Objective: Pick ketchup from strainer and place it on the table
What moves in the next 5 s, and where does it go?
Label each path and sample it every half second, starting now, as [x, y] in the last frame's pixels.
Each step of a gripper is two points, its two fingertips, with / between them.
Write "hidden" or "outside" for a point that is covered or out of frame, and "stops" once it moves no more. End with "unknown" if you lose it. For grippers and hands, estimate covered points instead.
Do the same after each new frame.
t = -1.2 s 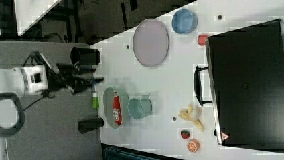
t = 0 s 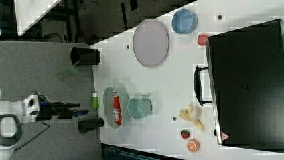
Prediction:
red ketchup bottle: [117, 108] [117, 108] [117, 108] [117, 108] [117, 108] [111, 107] [100, 104] [102, 99] [136, 87] [161, 82] [173, 85]
black robot gripper: [88, 112]/[80, 105] [93, 113]/[84, 111] [106, 110]/[98, 110] [116, 110]/[107, 109] [119, 112]/[111, 111] [115, 112]/[108, 110] [104, 110]/[96, 108] [106, 106]/[98, 103] [141, 97]/[133, 92] [167, 93]/[159, 87] [179, 94]/[171, 89]

